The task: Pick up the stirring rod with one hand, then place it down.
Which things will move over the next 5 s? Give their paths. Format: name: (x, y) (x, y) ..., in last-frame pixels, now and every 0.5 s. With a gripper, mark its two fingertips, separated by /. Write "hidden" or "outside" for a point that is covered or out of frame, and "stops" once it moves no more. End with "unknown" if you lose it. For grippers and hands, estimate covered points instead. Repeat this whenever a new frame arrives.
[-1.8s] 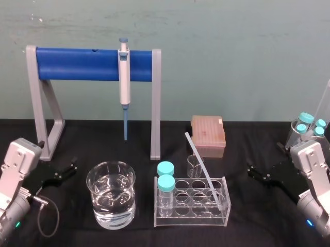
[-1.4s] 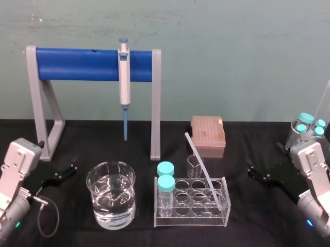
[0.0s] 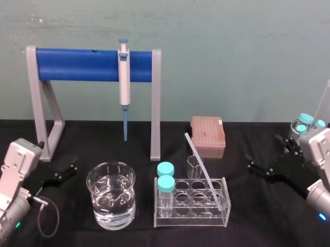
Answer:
translucent white stirring rod: (205, 171) (205, 171) (205, 171) (205, 171) (205, 171) (205, 171) (204, 171) (204, 172) (207, 170) (214, 166) (223, 153)
robot's right gripper: (246, 154)/(274, 137) (232, 151)/(255, 130) (215, 155)/(233, 135) (202, 159)/(218, 140) (190, 164)/(205, 144) (184, 163)/(199, 145) (184, 161)/(196, 148) (183, 158)/(186, 153) (187, 155)/(189, 154) (195, 150)/(197, 149) (213, 132)/(215, 130)

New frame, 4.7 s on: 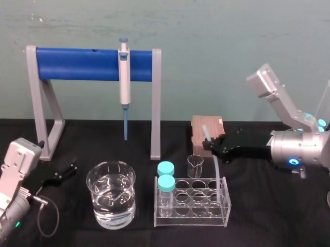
translucent white stirring rod: (216, 164) (228, 146) (235, 129) (237, 123) (238, 119) stops
robot's right gripper: (203, 144)/(205, 142) (219, 123)/(221, 122) (228, 104)/(229, 103) (230, 97)/(232, 96) (231, 93)/(233, 92) stops

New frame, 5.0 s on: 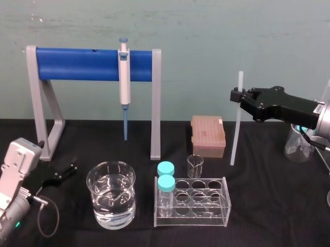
translucent white stirring rod: (238, 118) (241, 117) (227, 123) (224, 134) (221, 145) (218, 155) (215, 163) (214, 166) (214, 166) (222, 167) (223, 169)
robot's right gripper: (231, 93)/(233, 92) (234, 93)/(237, 91) (222, 99)/(224, 98) (218, 122)/(220, 120) (216, 128)/(218, 126) (211, 135)/(213, 134) (207, 145)/(209, 143) (205, 148)/(209, 144) (200, 150)/(215, 139) (209, 144)/(233, 128) (238, 136)/(266, 124)

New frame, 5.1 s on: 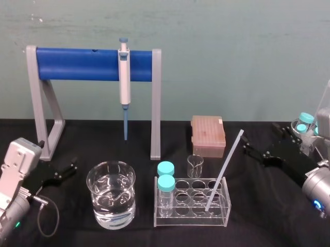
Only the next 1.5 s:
robot's right gripper: (242, 137)/(271, 126) (257, 144)/(288, 137) (241, 160)/(269, 153) (239, 162)/(267, 155)

